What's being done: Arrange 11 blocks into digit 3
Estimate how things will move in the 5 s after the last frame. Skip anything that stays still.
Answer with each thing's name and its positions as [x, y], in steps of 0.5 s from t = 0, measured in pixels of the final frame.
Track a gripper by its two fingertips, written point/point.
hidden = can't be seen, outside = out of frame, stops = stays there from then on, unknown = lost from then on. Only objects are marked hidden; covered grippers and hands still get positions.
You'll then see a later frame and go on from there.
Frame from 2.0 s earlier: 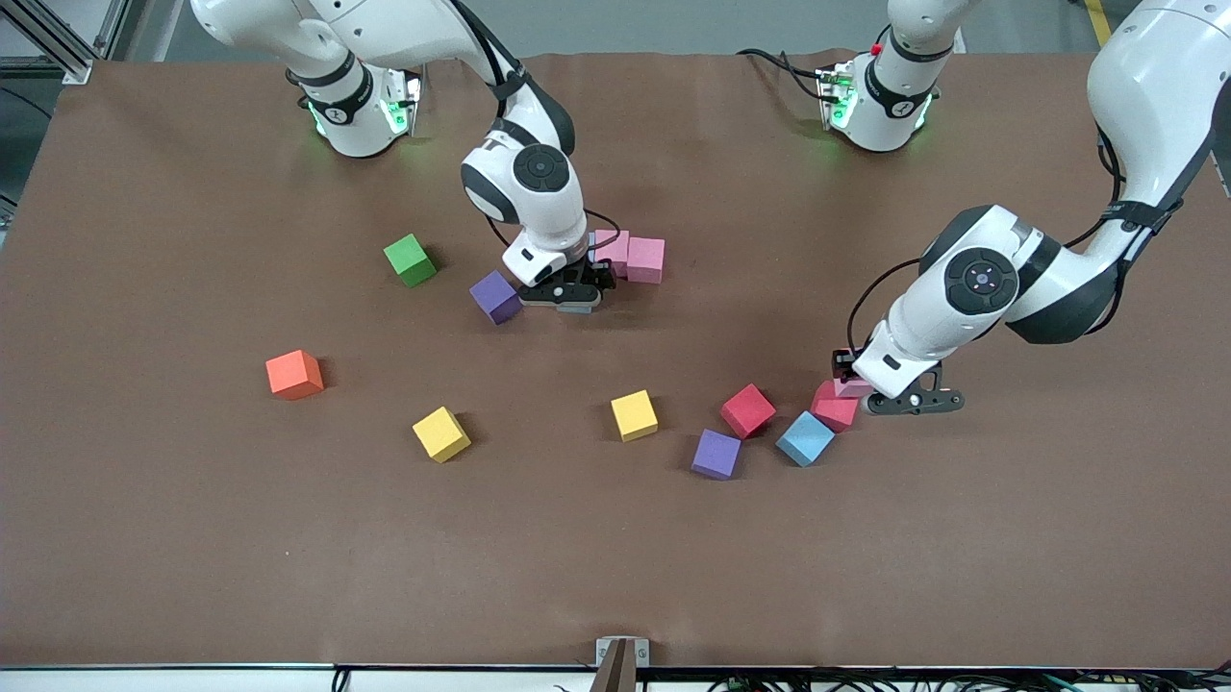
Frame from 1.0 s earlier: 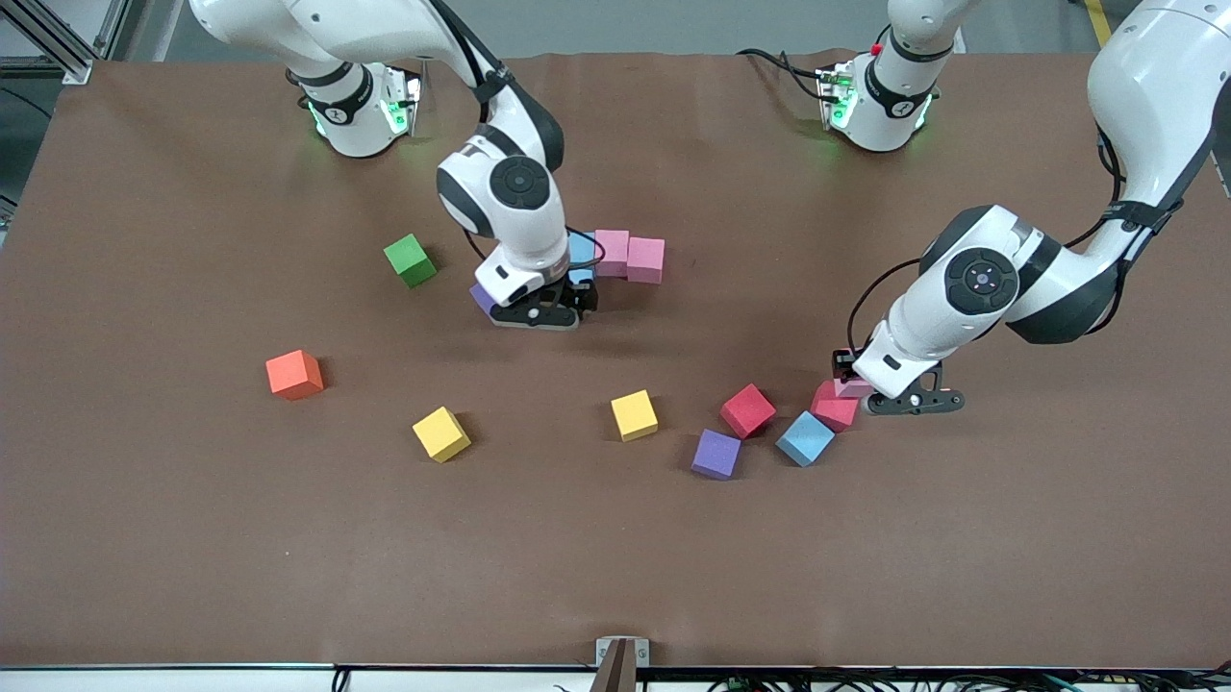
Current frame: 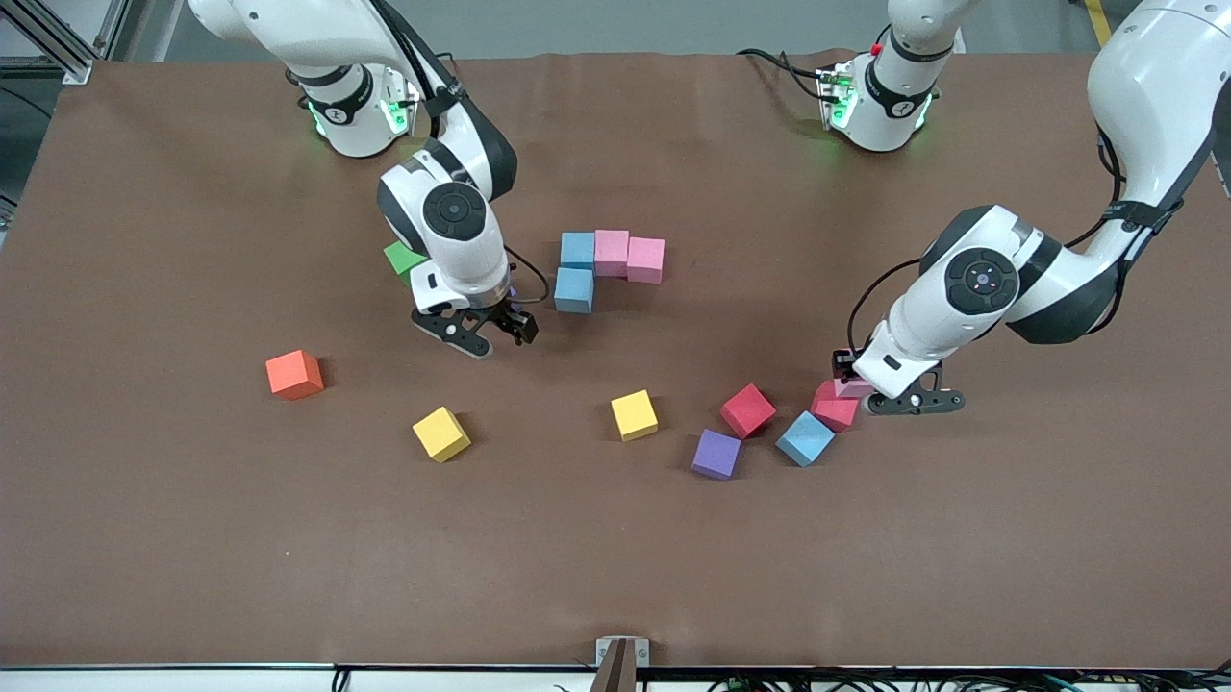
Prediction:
yellow cube: [440, 434] [440, 434] [440, 434] [442, 433] [448, 431] [476, 421] [533, 393] [548, 373] [554, 342] [559, 339] [562, 334]
robot's left gripper: [846, 379]/[878, 377] [846, 379]/[878, 377] [845, 379]/[878, 378] [845, 379]/[878, 378] [845, 379]/[878, 378] [847, 381]/[880, 379] [847, 381]/[880, 379] [837, 377]/[869, 374] [823, 373]/[855, 370] stops
robot's right gripper: [473, 317]/[518, 340] [448, 336]/[491, 364] [431, 397]/[463, 435] [418, 418]/[446, 459] [428, 420]/[450, 451] [462, 412]/[483, 432] [521, 384]/[550, 392] [531, 366]/[562, 368] [535, 338]/[565, 338] [543, 335]/[573, 336] [544, 331]/[573, 333]

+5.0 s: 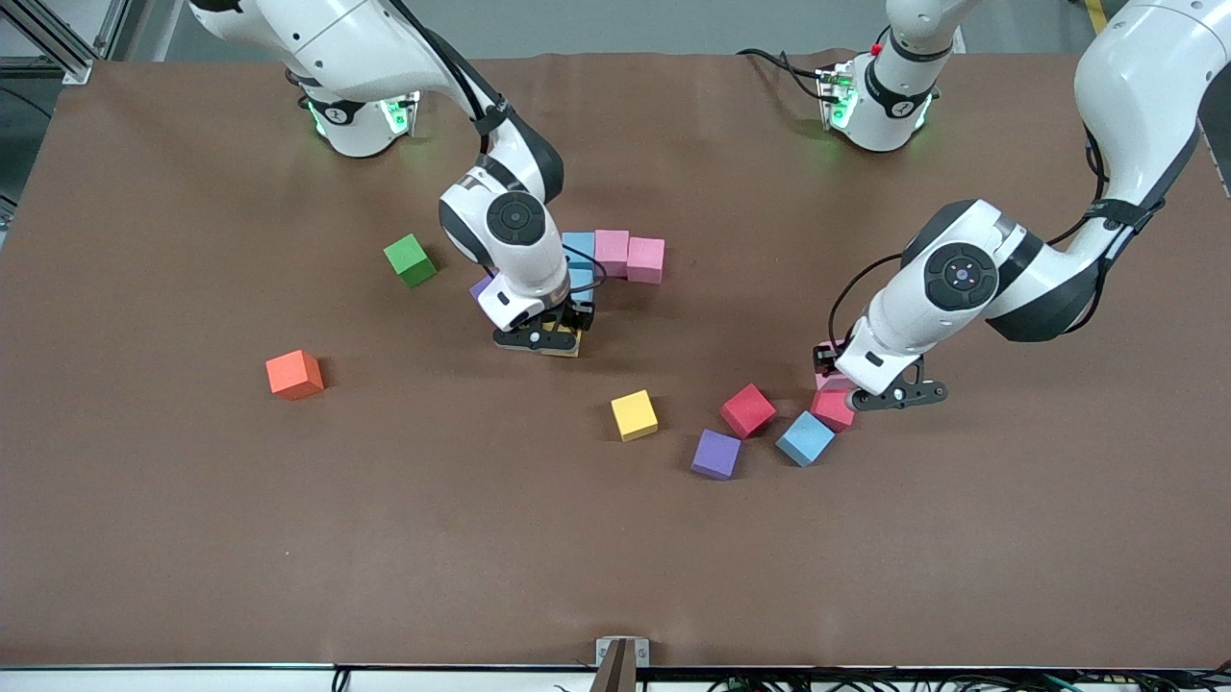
pink cube: [835, 369] [835, 369] [825, 364] [803, 355] [757, 336] [721, 331] [699, 331] [677, 333] [658, 330] stops
robot's left gripper: [827, 372]/[858, 368] [828, 373]/[859, 369] [818, 370]/[849, 365] [790, 357]/[821, 350] [745, 339]/[773, 326] [717, 338]/[736, 315] [700, 348]/[705, 320] [683, 351]/[681, 323] [662, 341]/[661, 314] stops

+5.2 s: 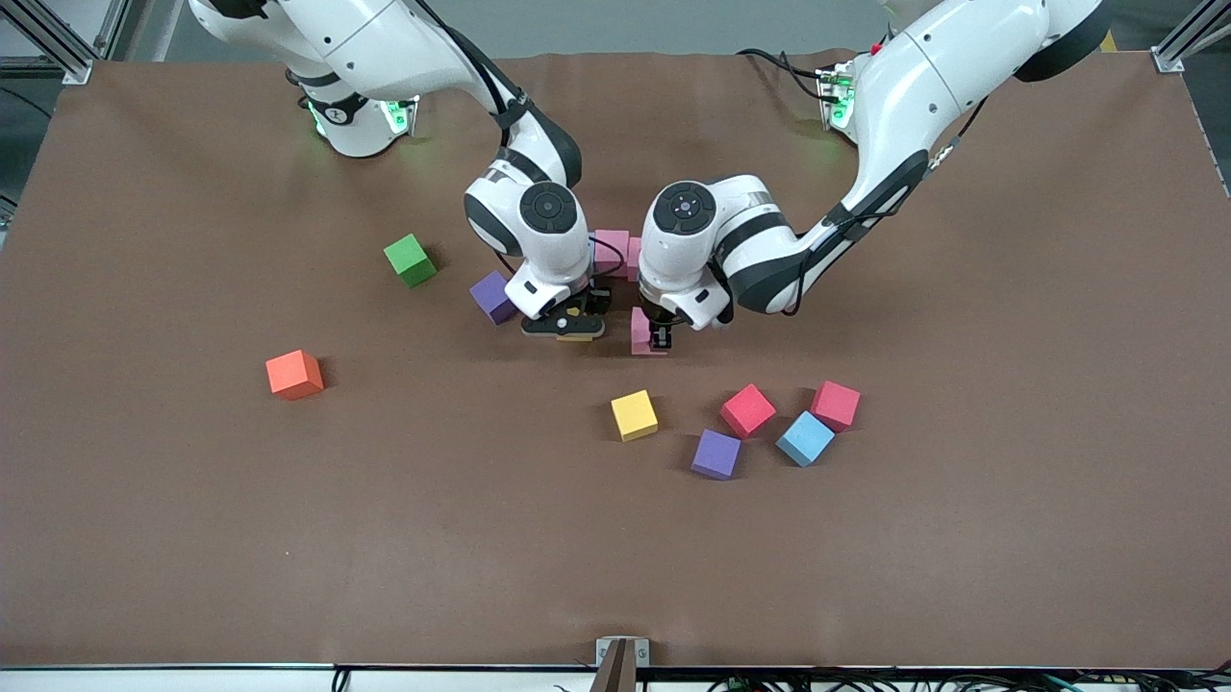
pink cube: [650, 331] [650, 333] [650, 333] [650, 333] [650, 333] [650, 333] [646, 329] [641, 325] [633, 321] [621, 318] [611, 319]
robot's left gripper: [655, 345]/[655, 317] [656, 345]/[655, 318] [656, 345]/[655, 318] [656, 345]/[655, 318] [655, 346]/[654, 319] [655, 346]/[654, 319] [650, 342]/[649, 314] [645, 339]/[646, 312] [638, 333]/[639, 307] [624, 330]/[625, 304] [616, 333]/[617, 307]
robot's right gripper: [559, 318]/[588, 318] [559, 319]/[587, 319] [558, 320]/[587, 319] [557, 319]/[586, 319] [557, 319]/[586, 319] [547, 320]/[596, 321] [547, 327]/[596, 327] [505, 355]/[556, 359] [433, 372]/[486, 386] [414, 375]/[462, 401] [446, 370]/[489, 404]

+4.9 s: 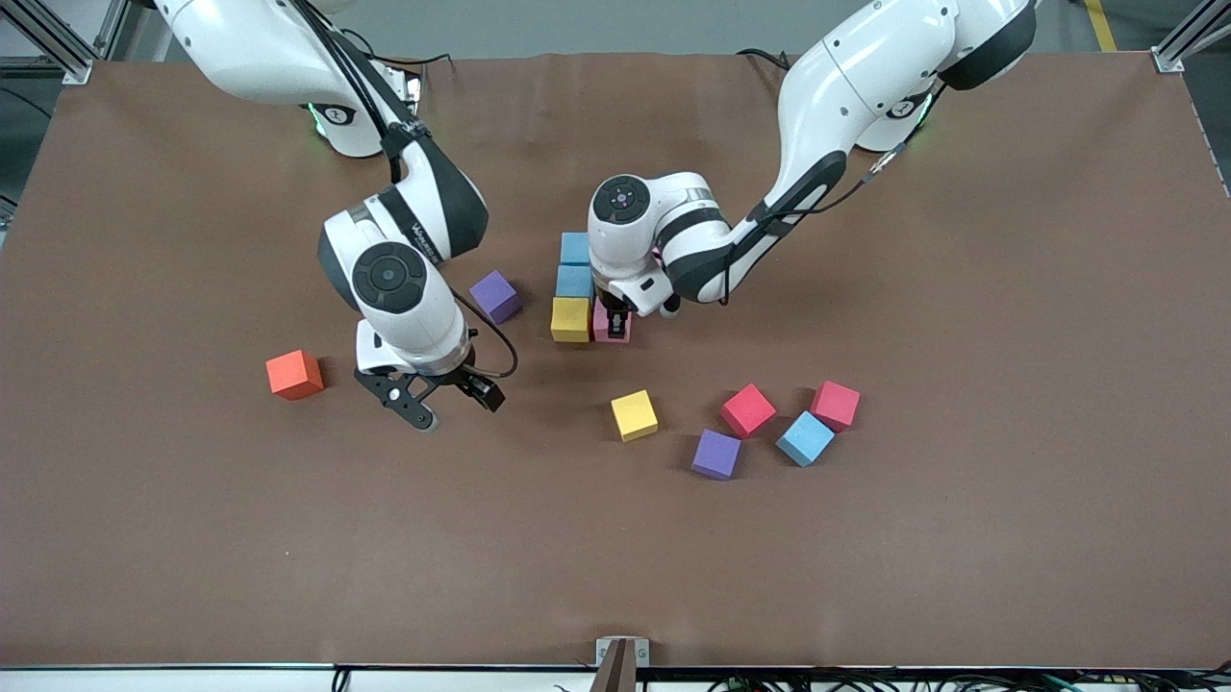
robot's left gripper: [617, 332]/[618, 307] [611, 334]/[612, 308] [614, 345]/[615, 302] [619, 349]/[619, 304] [645, 356]/[642, 310] [709, 409]/[701, 359] [702, 439]/[705, 388] [715, 464]/[727, 416] [712, 476]/[725, 428] [710, 477]/[724, 429] [717, 473]/[726, 442]
robot's right gripper: [442, 369]/[486, 403] [478, 371]/[515, 412] [495, 367]/[528, 412] [519, 367]/[547, 414] [554, 369]/[577, 418] [603, 362]/[621, 410] [623, 369]/[640, 417] [625, 386]/[641, 433] [618, 394]/[633, 441] [623, 397]/[633, 435] [617, 403]/[632, 426]

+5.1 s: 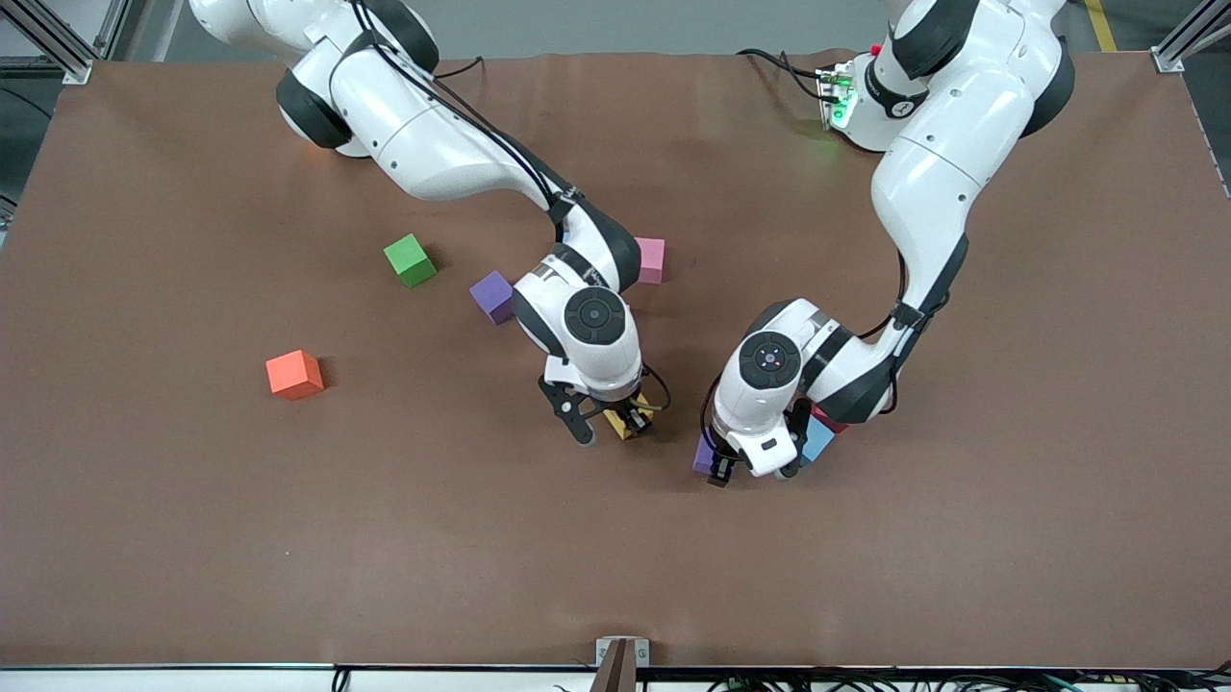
yellow cube: [627, 413] [602, 403] [579, 389] [559, 372] [562, 365] [564, 359] stops
purple cube: [716, 454] [710, 431] [678, 372] [653, 339] [642, 330] stops
robot's left gripper: [717, 473]/[725, 443] [716, 452]/[721, 421] [681, 384]/[685, 353] [654, 356]/[657, 326] [647, 349]/[649, 320] [645, 347]/[647, 318] stops
robot's right gripper: [614, 402]/[632, 423] [590, 397]/[617, 408] [552, 388]/[579, 395] [541, 373]/[569, 377] [546, 368]/[573, 370] [548, 360]/[575, 362] [550, 357]/[577, 358] [549, 357]/[576, 358] [550, 356]/[577, 356] [547, 355]/[581, 355] [541, 353]/[590, 352]

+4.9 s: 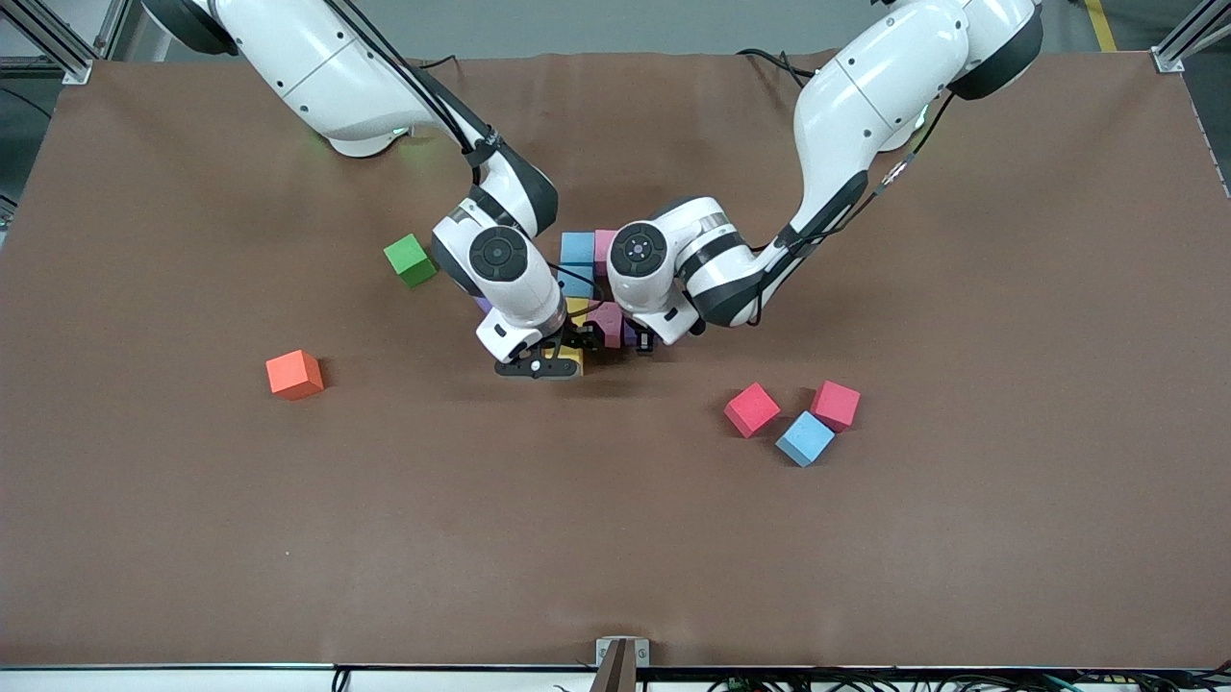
purple cube: [494, 296] hidden hidden [494, 296] [494, 296] [494, 296] [494, 296] [493, 300] [496, 319] [503, 339] [516, 344]
robot's left gripper: [647, 340]/[647, 311] [645, 337]/[646, 308] [645, 336]/[647, 308] [650, 341]/[653, 296] [649, 344]/[652, 298] [647, 343]/[650, 297] [642, 346]/[643, 300] [639, 351]/[640, 304] [634, 346]/[637, 299] [633, 321]/[640, 273] [694, 368]/[706, 316]
robot's right gripper: [541, 352]/[590, 352] [534, 359]/[584, 360] [468, 370]/[519, 378] [461, 328]/[505, 347] [455, 299]/[493, 327] [467, 279]/[502, 308] [473, 278]/[505, 304] [483, 284]/[503, 301] [479, 311]/[494, 330] [495, 325]/[509, 346] [511, 329]/[526, 349]

